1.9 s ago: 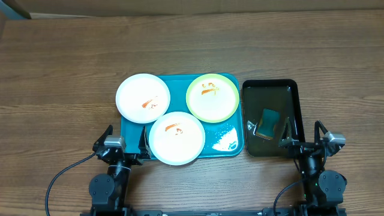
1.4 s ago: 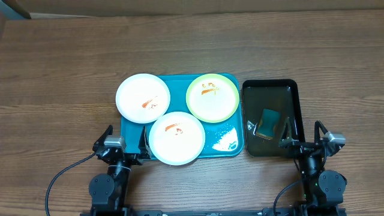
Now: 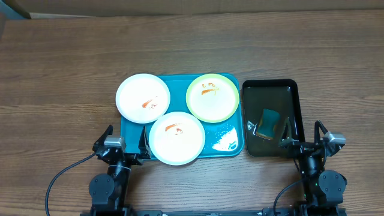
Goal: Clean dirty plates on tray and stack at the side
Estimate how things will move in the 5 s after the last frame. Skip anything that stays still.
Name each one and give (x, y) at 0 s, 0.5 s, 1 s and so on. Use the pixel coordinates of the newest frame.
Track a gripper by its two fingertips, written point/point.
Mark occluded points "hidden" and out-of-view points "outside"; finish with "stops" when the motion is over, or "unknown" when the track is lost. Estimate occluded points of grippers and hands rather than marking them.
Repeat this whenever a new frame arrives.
green and yellow sponge: (268, 124) (268, 124) (268, 124) (268, 124) (268, 124) (268, 124) (267, 124) (267, 125) (266, 121) (267, 115) (268, 112)
robot's left gripper: (113, 126)/(144, 127) (116, 131)/(146, 131) (121, 133)/(151, 130) (140, 141)/(165, 135) (133, 152)/(159, 143) (130, 151)/(157, 143) (130, 151)/(157, 143) (130, 151)/(157, 142) (130, 151)/(157, 142) (130, 151)/(157, 143) (135, 153)/(160, 145)
robot's right gripper: (287, 120)/(317, 122) (285, 123)/(313, 128) (285, 109)/(315, 118) (273, 109)/(297, 116) (260, 124)/(278, 129) (262, 127)/(275, 131) (263, 119)/(278, 124) (268, 127)/(270, 128) (271, 124)/(271, 124) (270, 129)/(270, 129) (272, 108)/(272, 108)

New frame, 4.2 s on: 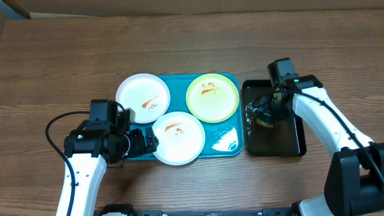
white plate: (178, 138) (178, 138) (179, 138) (184, 141) (190, 145) stops
green and yellow sponge: (266, 117) (267, 114) (268, 113) (266, 111) (242, 110) (211, 125) (190, 132) (185, 133) (186, 134) (201, 139) (210, 141)
robot's left gripper: (130, 151)/(157, 142) (131, 152)/(159, 144) (141, 150)/(161, 145) (157, 150)/(169, 149) (163, 143)/(166, 143) stops
robot's right gripper: (270, 114)/(271, 114) (270, 129)/(270, 129) (275, 107)/(275, 107) (274, 109)/(274, 110) (245, 109)/(245, 109) (210, 124)/(211, 124) (189, 133)/(189, 133) (183, 130)/(183, 130) (183, 136)/(183, 136) (205, 136)/(205, 136) (213, 137)/(213, 137)

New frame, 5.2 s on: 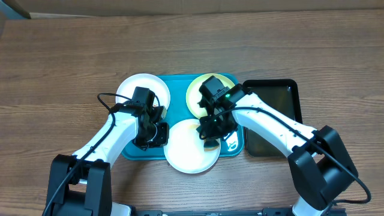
green and yellow sponge: (210, 139) (226, 119) (243, 122) (260, 124) (260, 124) (263, 123) (265, 128) (267, 121) (261, 128) (265, 126) (266, 129)
robot's left gripper: (165, 143)/(165, 143) (165, 143)/(165, 143) (164, 140)/(169, 140) (168, 142)/(174, 142) stops
robot's right gripper: (210, 137)/(210, 137) (230, 114)/(230, 114) (297, 110)/(297, 110) (275, 118)/(275, 118) (263, 127)/(263, 127) (267, 125)/(267, 125) (268, 134)/(268, 134) (270, 121)/(270, 121) (262, 130)/(262, 130) (267, 116)/(267, 116) (269, 131)/(270, 132)

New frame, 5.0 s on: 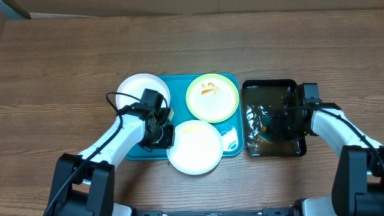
white plate: (195, 147) (195, 147) (196, 147) (185, 139) (169, 126) (167, 116) (172, 104) (174, 100) (161, 100) (110, 96) (88, 105)
robot's left gripper: (168, 144)/(172, 144) (168, 144)/(173, 144) (170, 144)/(170, 144) (160, 130)/(161, 130) (140, 114)/(140, 114) (149, 101)/(150, 101) (162, 91)/(162, 91) (162, 90)/(163, 90) (145, 94)/(145, 94) (80, 101)/(80, 101) (54, 125)/(54, 125)
robot's right gripper: (269, 131)/(270, 132) (276, 118)/(277, 118) (273, 127)/(273, 127) stops

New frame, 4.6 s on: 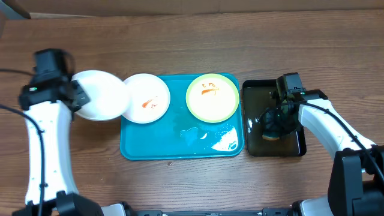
white plate: (100, 95) (85, 108) (75, 114) stops
pinkish white plate: (143, 98) (143, 98) (143, 98) (143, 98) (144, 100) (150, 106) (155, 111) (158, 115) (159, 115) (162, 117) (164, 118)
green and yellow sponge: (271, 129) (271, 129) (271, 129) (271, 129) (271, 130) (271, 131) (272, 131) (272, 131) (270, 131) (266, 130) (263, 129)
robot's left gripper: (69, 105)/(69, 105) (53, 129)/(54, 129) (58, 128)/(68, 113) (98, 92)/(119, 79) (110, 87)/(132, 83) (122, 101)/(125, 100) (130, 111)/(130, 111) (129, 121)/(138, 118) (139, 121)/(140, 121) (140, 125)/(140, 125) (140, 125)/(140, 125)
robot's right gripper: (273, 128)/(273, 128) (273, 128)/(273, 128) (273, 128)/(273, 128) (273, 128)/(273, 128) (273, 129)/(273, 129) (273, 130)/(273, 130) (273, 130)/(273, 130) (273, 130)/(274, 130) (274, 130)/(274, 131) (269, 118)/(269, 118) (265, 129)/(266, 129)

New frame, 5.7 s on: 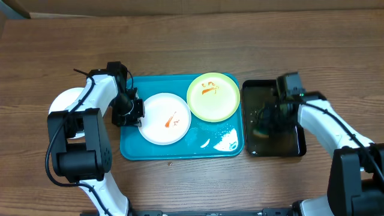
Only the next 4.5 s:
pinkish white plate: (164, 119) (166, 120) (168, 122) (171, 124) (172, 125) (172, 125) (173, 125) stops
green and yellow sponge: (262, 127) (245, 130) (216, 129) (187, 129) (176, 127) (177, 125) (179, 113) (185, 112) (187, 113) (183, 107)
robot's left gripper: (140, 126)/(140, 125) (140, 126)/(140, 126) (147, 128)/(147, 128) stops
robot's right gripper: (265, 124)/(265, 124) (267, 128)/(267, 128) (218, 109)/(218, 109) (180, 126)/(180, 126) (180, 131)/(180, 131) (186, 123)/(186, 123) (184, 104)/(184, 104) (190, 110)/(190, 110) (196, 119)/(196, 119) (187, 107)/(187, 107)

